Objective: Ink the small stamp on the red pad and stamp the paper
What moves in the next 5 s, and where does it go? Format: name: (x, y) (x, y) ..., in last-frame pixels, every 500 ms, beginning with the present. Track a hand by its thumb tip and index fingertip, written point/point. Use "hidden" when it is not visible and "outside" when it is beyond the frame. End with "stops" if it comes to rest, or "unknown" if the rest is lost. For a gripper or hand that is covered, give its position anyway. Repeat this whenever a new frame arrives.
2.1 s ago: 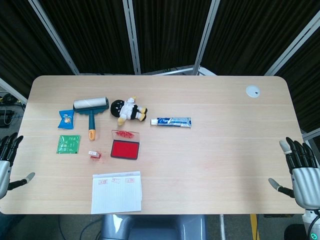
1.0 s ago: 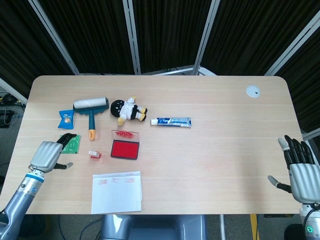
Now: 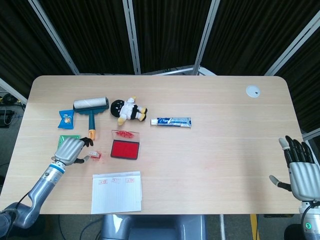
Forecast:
small white and red stamp: (94, 155) (94, 155) (94, 155) (95, 155) (97, 152) (105, 148) (116, 147) (121, 150) stops
left robot hand: (89, 157)/(93, 145) (92, 157)/(94, 148) (94, 157)/(95, 149) (94, 156)/(95, 151) (96, 154)/(97, 149) (104, 150)/(104, 145) (116, 149)/(117, 144) (121, 152)/(122, 147) stops
right robot hand: (270, 176)/(280, 139) (271, 175)/(281, 138) (271, 175)/(282, 138) (272, 175)/(282, 138) (273, 175)/(283, 137) (274, 173)/(285, 136) (276, 173)/(289, 135) (278, 172)/(291, 135) stops

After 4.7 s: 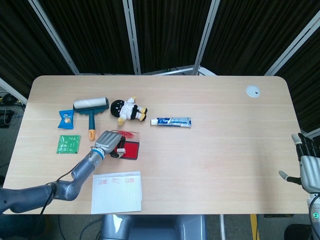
small white and red stamp: (122, 151) (122, 151) (120, 150) (112, 166) (117, 185) (128, 184) (129, 185) (130, 185) (130, 185) (130, 185) (129, 183)
left robot hand: (122, 153)/(122, 148) (122, 152)/(122, 148) (121, 152)/(120, 147) (111, 168)/(111, 163) (116, 187)/(117, 181) (127, 186)/(129, 181) (128, 187)/(130, 182) (129, 188)/(131, 183) (130, 188)/(131, 183) (130, 188)/(130, 183) (128, 185)/(129, 180)

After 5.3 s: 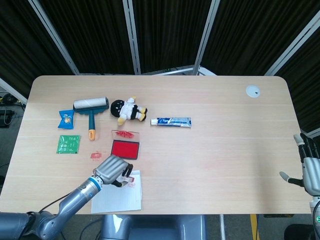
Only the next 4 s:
small white and red stamp: (128, 179) (107, 164) (97, 158) (96, 157) stops
left robot hand: (127, 181)/(127, 176) (106, 167)/(105, 162) (97, 160)/(96, 155) (96, 158)/(96, 154) (95, 156)/(98, 154) (95, 156)/(97, 152) (89, 158)/(91, 144) (82, 159)/(84, 135) (78, 160)/(79, 130)

